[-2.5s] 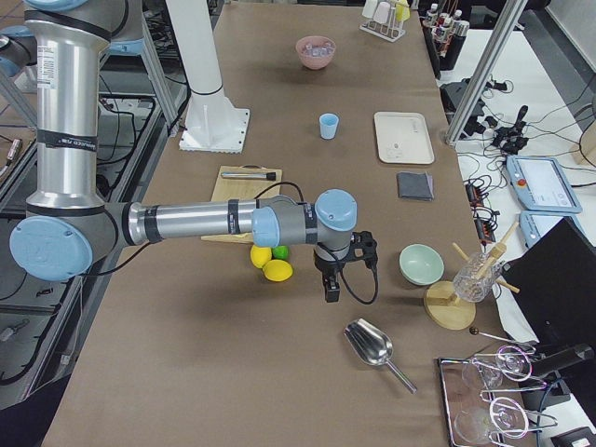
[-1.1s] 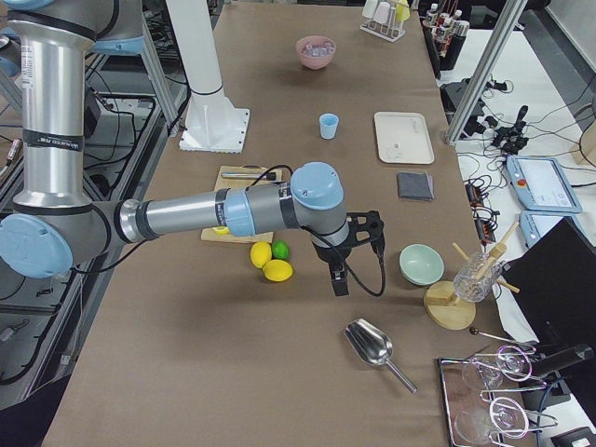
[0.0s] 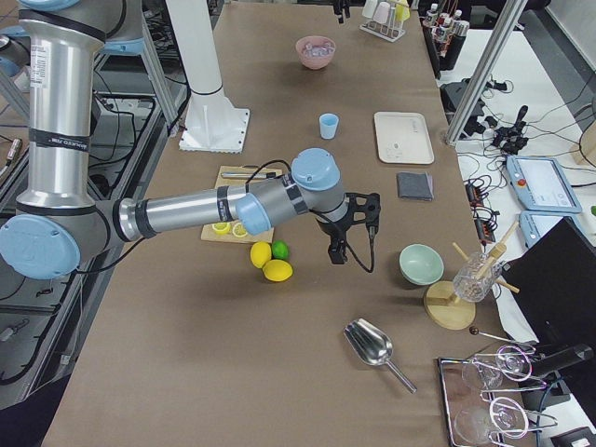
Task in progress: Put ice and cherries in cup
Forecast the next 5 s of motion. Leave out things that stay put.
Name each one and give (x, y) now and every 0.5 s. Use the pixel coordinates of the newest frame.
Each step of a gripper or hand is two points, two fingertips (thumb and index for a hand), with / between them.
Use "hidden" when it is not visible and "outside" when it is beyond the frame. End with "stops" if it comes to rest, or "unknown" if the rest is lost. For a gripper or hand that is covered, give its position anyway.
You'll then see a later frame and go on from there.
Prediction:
clear ice cube: (315, 50) (315, 50) (315, 50) (315, 50) (315, 50) (318, 52) (325, 56) (332, 60) (333, 75) (332, 94) (332, 109)
robot's left gripper: (343, 26)/(336, 32) (329, 41)/(319, 47) (322, 46)/(314, 50) (318, 50)/(310, 54) (316, 52)/(310, 55) (313, 52)/(310, 54) (316, 46)/(313, 47) (332, 55)/(330, 55) (334, 92)/(333, 92) (330, 107)/(331, 107) (327, 111)/(327, 112)
robot's right gripper: (348, 227)/(345, 257) (349, 226)/(347, 254) (352, 223)/(350, 251) (352, 223)/(350, 251) (352, 223)/(351, 251) (353, 222)/(351, 250) (353, 222)/(351, 250) (354, 221)/(352, 249) (354, 220)/(353, 248) (357, 219)/(356, 247) (358, 217)/(358, 245)

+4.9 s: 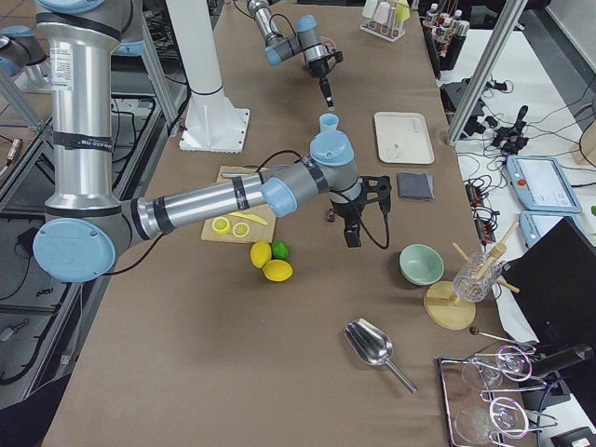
robot's left gripper: (329, 110)/(329, 110) (325, 112)/(326, 113) (324, 100)/(324, 101) (324, 61)/(319, 65) (320, 42)/(309, 49) (315, 41)/(301, 47) (316, 41)/(302, 48) (316, 45)/(303, 51) (315, 49)/(302, 55) stops

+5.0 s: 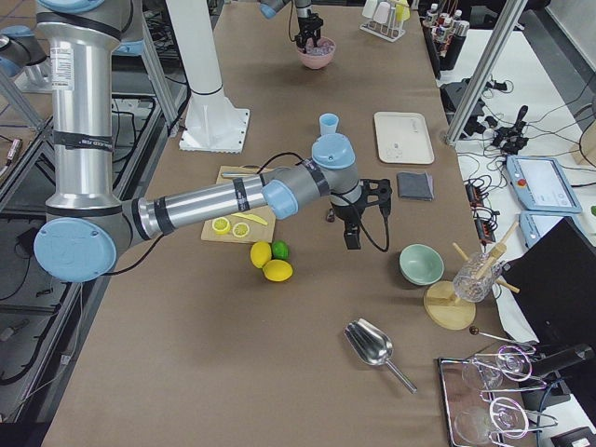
clear ice cube: (310, 47) (311, 46) (313, 45) (319, 44) (326, 43) (331, 56) (336, 73) (332, 93) (331, 104) hidden hidden
hand on the right: outside outside outside outside (4, 395)/(2, 387) (6, 394)/(5, 386) (8, 392)/(8, 384) stops
robot's left gripper: (314, 51)/(304, 56) (313, 51)/(304, 55) (317, 48)/(307, 52) (323, 44)/(313, 47) (329, 44)/(321, 47) (337, 53)/(331, 55) (335, 74)/(331, 75) (329, 96)/(325, 97) (328, 108)/(325, 109) stops

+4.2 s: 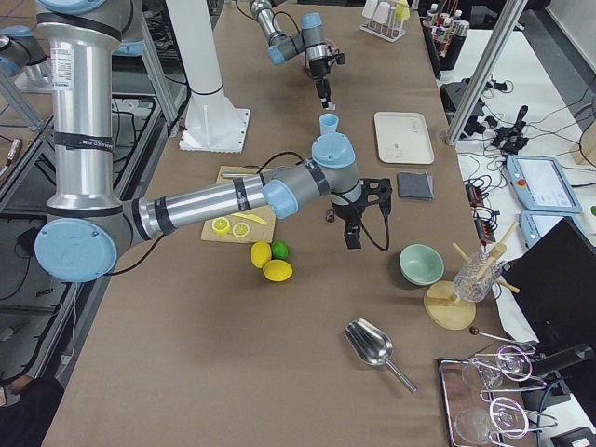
robot's left gripper: (328, 109)/(325, 111) (329, 110)/(327, 111) (329, 107)/(326, 109) (331, 105)/(328, 107) (338, 65)/(334, 72) (356, 11)/(349, 21) outside outside stops
robot's right gripper: (358, 219)/(358, 247) (358, 220)/(358, 247) (359, 219)/(358, 247) (360, 217)/(359, 245) (362, 209)/(361, 236) (362, 191)/(358, 214) (355, 180)/(351, 199) (339, 194)/(337, 211) (332, 201)/(331, 215) (330, 210)/(330, 219) (330, 213)/(330, 217)

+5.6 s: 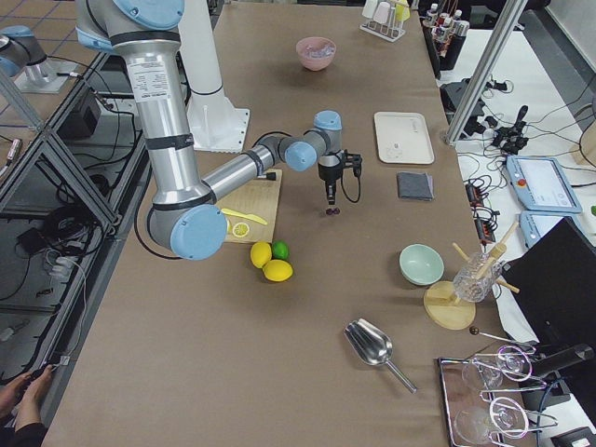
dark red cherries: (332, 211) (338, 179) (340, 146) (335, 129) (330, 119) hidden hidden hidden hidden hidden hidden
hand on the left: (25, 383)/(30, 373) (19, 386)/(19, 379) (16, 391)/(18, 384) (15, 392)/(17, 384) (15, 391)/(17, 383) (15, 391)/(18, 383) (16, 391)/(18, 383) (15, 390)/(18, 382) (15, 389)/(17, 381) (14, 388)/(16, 381) outside
hand on the right: (33, 380)/(50, 366) (23, 374)/(32, 360) (24, 368)/(39, 357) (22, 366)/(43, 358) (19, 367)/(45, 360) (21, 366)/(48, 358) (24, 366)/(51, 356) (24, 365)/(50, 356) (25, 364)/(49, 357) (25, 363)/(48, 359) outside
robot's right gripper: (332, 204)/(332, 204) (338, 165)/(338, 165) (340, 126)/(340, 126) (335, 107)/(335, 107) (331, 106)/(329, 109) (328, 99)/(322, 113) (339, 116)/(336, 131) (361, 149)/(363, 167) (356, 209)/(361, 234) (317, 274)/(314, 304) (313, 290)/(307, 322)

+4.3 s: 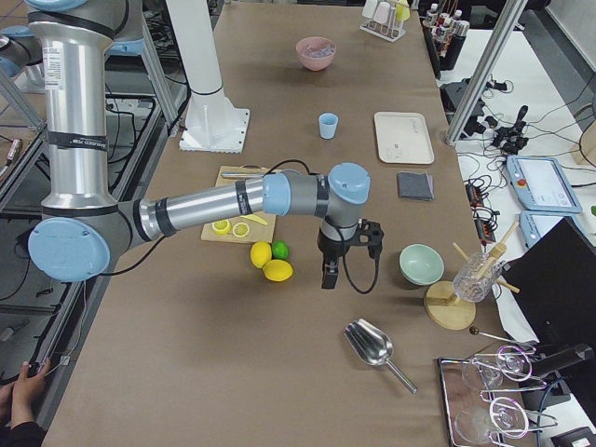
robot's right gripper: (328, 257)/(327, 285) (312, 288)/(305, 320) (317, 291)/(316, 324) (319, 291)/(318, 324) (311, 296)/(309, 329) (311, 294)/(310, 327) (313, 293)/(312, 326) stops

